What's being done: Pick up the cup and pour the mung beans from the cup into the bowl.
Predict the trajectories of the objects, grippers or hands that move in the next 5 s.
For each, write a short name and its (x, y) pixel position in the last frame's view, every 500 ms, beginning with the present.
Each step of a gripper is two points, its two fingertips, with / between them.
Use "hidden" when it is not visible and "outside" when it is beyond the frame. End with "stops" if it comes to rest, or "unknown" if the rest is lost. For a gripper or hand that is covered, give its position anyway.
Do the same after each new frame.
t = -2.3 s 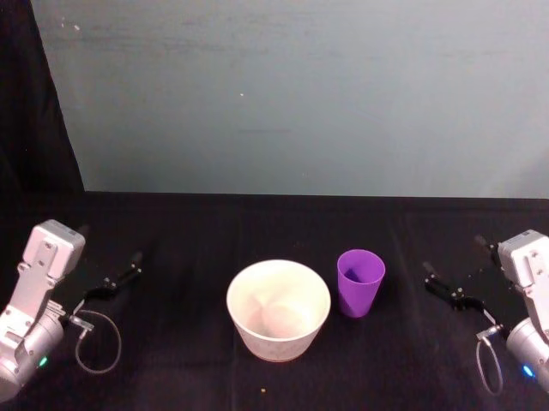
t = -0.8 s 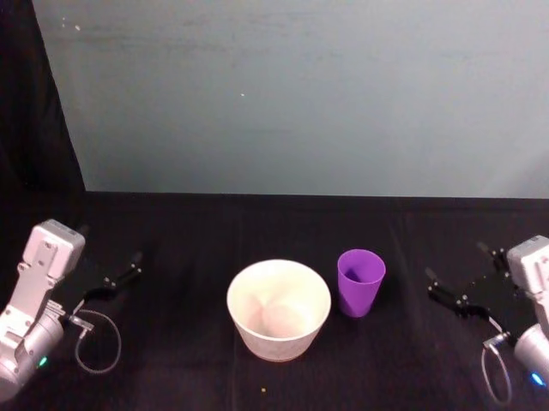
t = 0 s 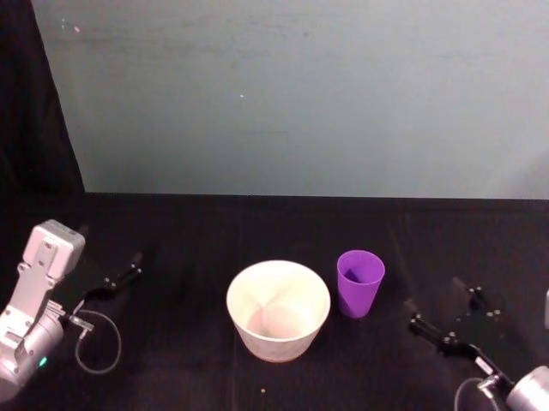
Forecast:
purple plastic cup: (359, 283) (359, 283) (359, 283) (359, 283) (359, 283) (359, 283) (359, 283) (358, 282) (369, 267) (387, 244) (405, 214)
robot's right gripper: (408, 309)/(453, 286) (377, 304)/(420, 282) (357, 295)/(398, 274) (343, 290)/(383, 269) (334, 285)/(374, 264) (334, 280)/(373, 259) (334, 280)/(371, 261) (337, 277)/(367, 262) (345, 266)/(376, 249) (365, 238)/(397, 220) (381, 207)/(415, 190)

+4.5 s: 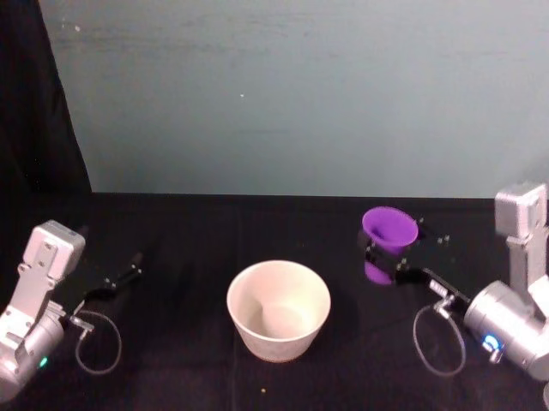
purple plastic cup: (387, 244) (405, 214) stops
robot's right gripper: (365, 238)/(397, 220) (381, 207)/(415, 190) stops

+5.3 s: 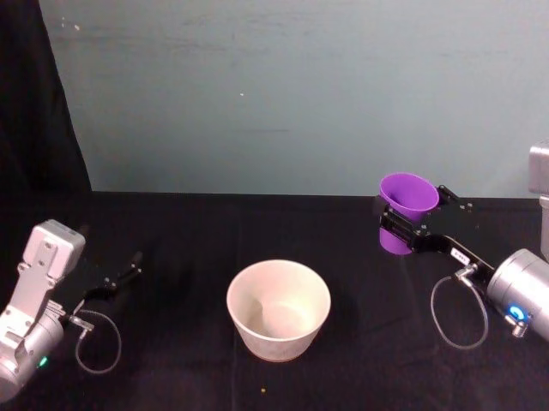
purple plastic cup: (406, 212) (406, 212) (406, 212) (406, 212) (406, 212) (403, 208) (392, 187) (359, 192) (338, 214) (334, 233) (334, 236)
green mung beans: hidden hidden hidden hidden hidden hidden hidden (352, 209) hidden (333, 248) (324, 249)
robot's right gripper: (381, 205)/(415, 189) (381, 205)/(415, 189) (381, 205)/(415, 189) (381, 205)/(415, 189) (381, 205)/(415, 189) (381, 205)/(415, 189) (366, 181)/(399, 162) (332, 198)/(362, 172) (322, 232)/(341, 193) (319, 259)/(324, 217) (322, 257)/(316, 218)

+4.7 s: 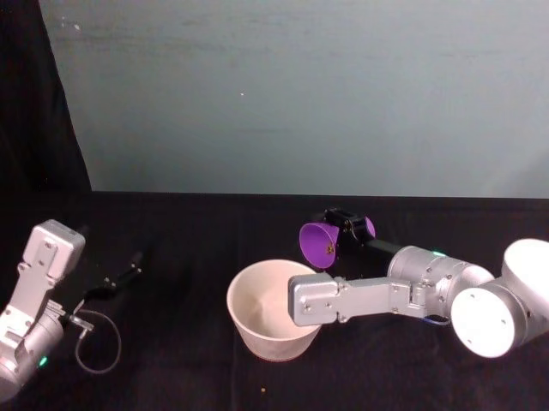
purple plastic cup: (335, 240) (334, 233) (332, 231) (331, 230) (329, 229) (356, 216) (383, 203) (380, 213) (378, 224) (372, 240) (362, 259)
green mung beans: (333, 248) (317, 250) (304, 273) (290, 296) (276, 319) stops
robot's right gripper: (321, 262)/(320, 221) (322, 255)/(313, 218) (323, 256)/(308, 222) (324, 255)/(305, 226) (327, 248)/(303, 223) (340, 235)/(328, 200) (366, 216)/(395, 179) (359, 220)/(391, 199) (356, 225)/(387, 205) (352, 240)/(382, 221) (341, 259)/(369, 240)

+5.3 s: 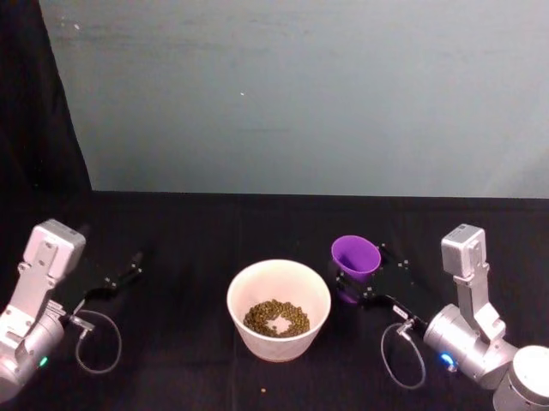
robot's right gripper: (333, 267)/(361, 247) (333, 270)/(361, 250) (333, 271)/(362, 250) (329, 275)/(367, 248) (337, 260)/(379, 233) (375, 234)/(427, 214) (428, 246)/(485, 230) (433, 259)/(490, 244) stops

